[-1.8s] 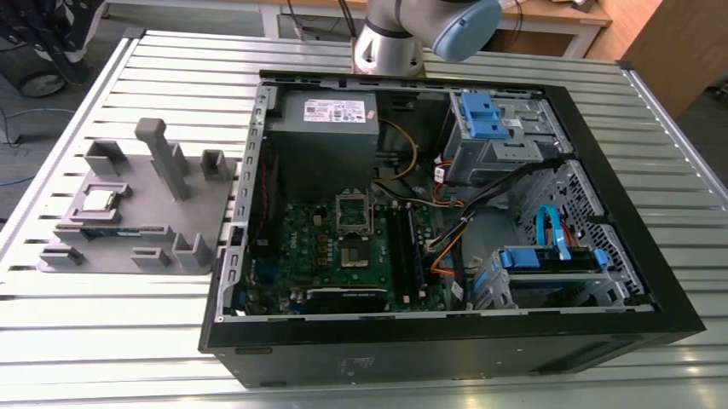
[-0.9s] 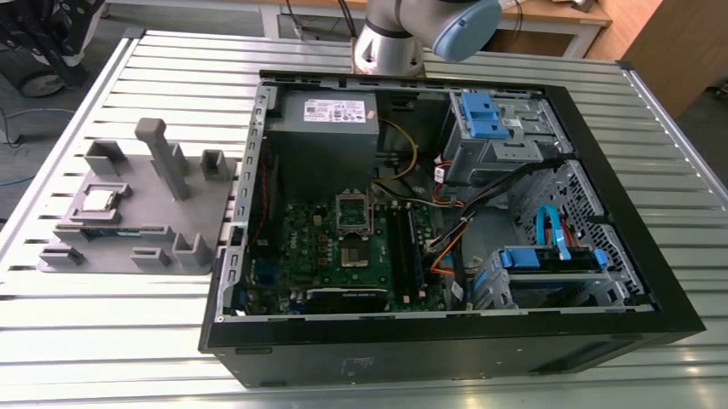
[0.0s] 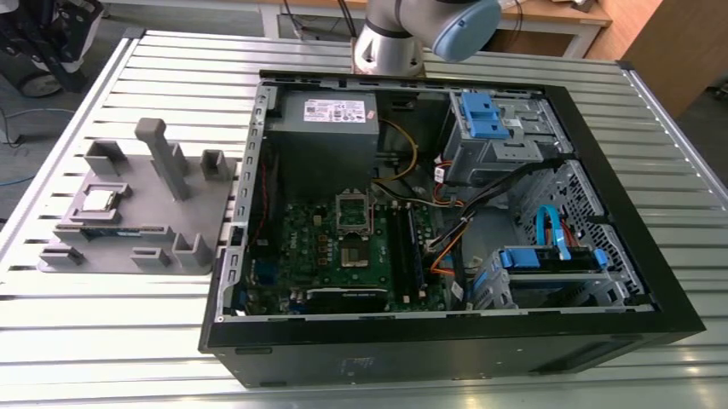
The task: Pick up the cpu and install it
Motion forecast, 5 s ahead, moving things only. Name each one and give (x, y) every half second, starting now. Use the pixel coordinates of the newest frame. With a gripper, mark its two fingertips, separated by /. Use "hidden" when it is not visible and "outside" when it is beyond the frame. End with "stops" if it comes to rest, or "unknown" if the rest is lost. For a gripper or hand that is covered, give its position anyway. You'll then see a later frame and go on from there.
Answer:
gripper: (86, 98)/(85, 98) (86, 101)/(86, 101) (87, 104)/(86, 104) (87, 106)/(87, 106) (88, 109)/(87, 109) (88, 112)/(88, 112) (88, 115)/(88, 115) (89, 117)/(88, 117) (89, 119)/(89, 119) stops

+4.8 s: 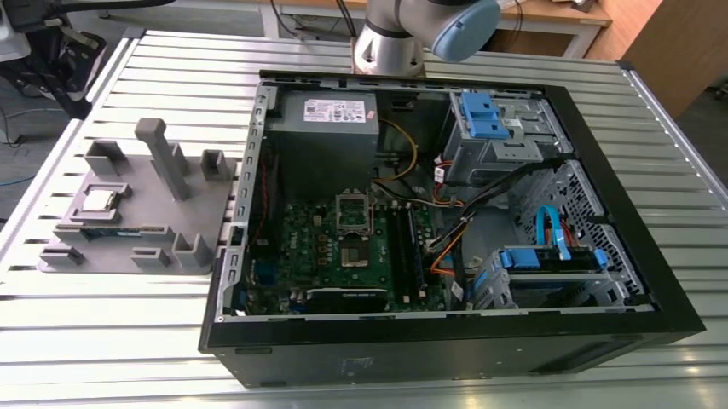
gripper: (90, 123)/(90, 123) (90, 124)/(90, 124) (90, 125)/(90, 125) (90, 126)/(89, 125) (89, 129)/(89, 129) (90, 133)/(89, 133) (90, 136)/(89, 136) stops

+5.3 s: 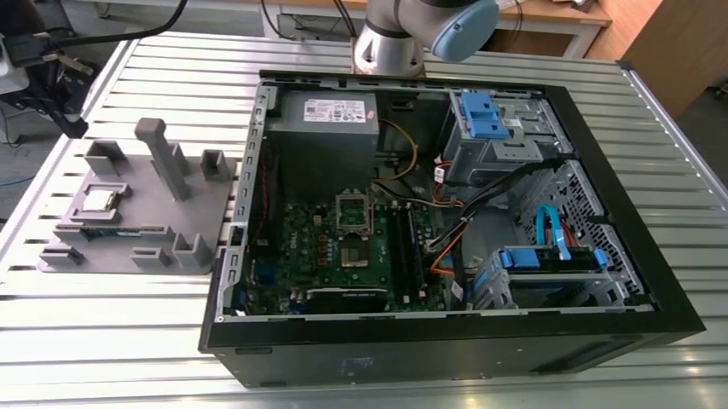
gripper: (87, 141)/(86, 141) (87, 142)/(86, 142) (87, 143)/(86, 143) (87, 145)/(86, 145) (86, 147)/(86, 147) (87, 151)/(86, 151) (86, 154)/(85, 154) (84, 156)/(84, 156) (83, 158)/(82, 158) stops

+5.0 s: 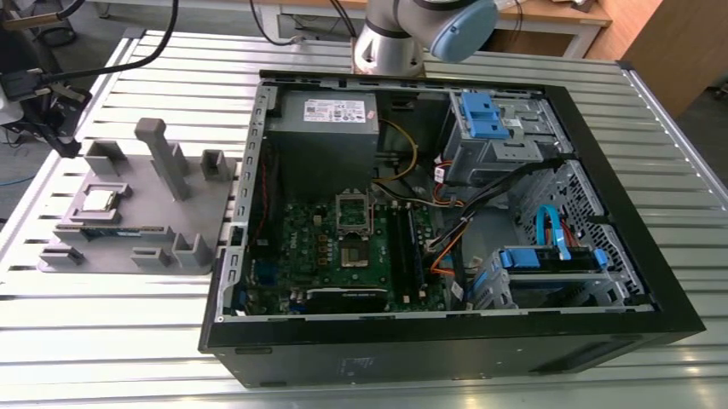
gripper: (81, 161)/(81, 161) (82, 162)/(82, 162) (87, 169)/(87, 169) (87, 169)/(86, 169) (86, 171)/(86, 171) (88, 174)/(88, 174) stops

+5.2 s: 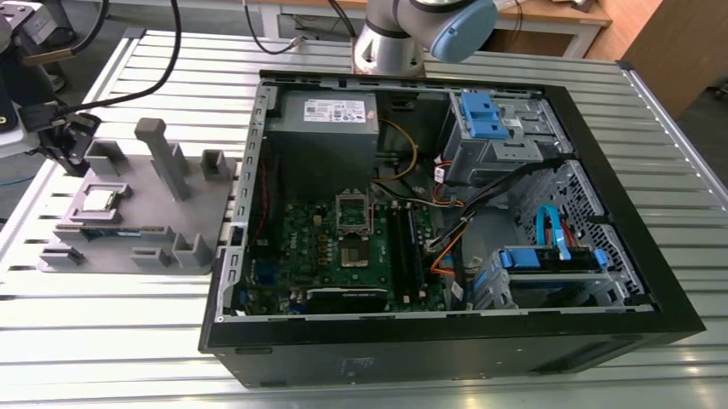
gripper: (90, 180)/(90, 180) (90, 180)/(90, 180) (91, 181)/(90, 181) (92, 183)/(92, 183) (92, 186)/(92, 186) (92, 189)/(92, 189) (95, 194)/(95, 194) (98, 198)/(98, 198) (101, 202)/(100, 202) stops

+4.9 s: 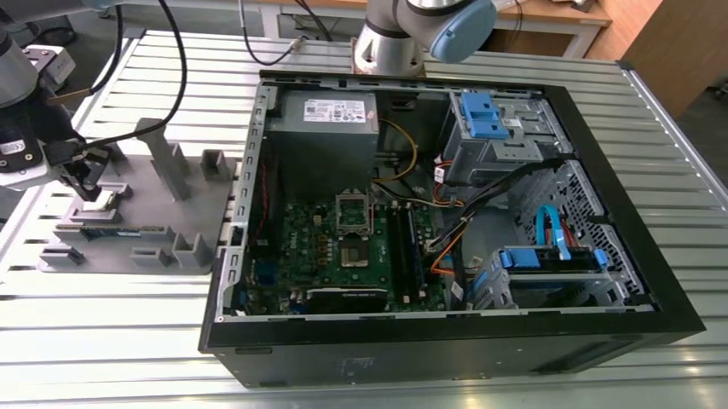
gripper: (102, 204)/(102, 204) (102, 204)/(102, 204) (107, 204)/(98, 204) (113, 204)/(91, 203) (117, 204)/(86, 202) (119, 206)/(88, 204) stops

